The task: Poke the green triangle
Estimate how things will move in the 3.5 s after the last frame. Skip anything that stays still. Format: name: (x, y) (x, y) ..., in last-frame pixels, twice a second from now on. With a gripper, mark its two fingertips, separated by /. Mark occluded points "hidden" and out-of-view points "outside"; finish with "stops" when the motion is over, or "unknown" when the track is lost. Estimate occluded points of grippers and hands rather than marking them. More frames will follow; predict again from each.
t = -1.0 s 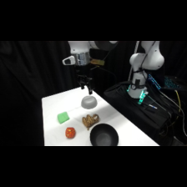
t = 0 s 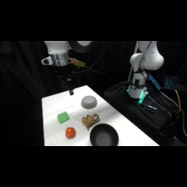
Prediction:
robot gripper: (72, 95)/(71, 94) (65, 96)/(64, 96) (60, 99)/(58, 98) (63, 108)/(62, 107) (65, 114)/(64, 113) (63, 116)/(62, 115) (61, 114)/(60, 113) (60, 112)/(58, 111)

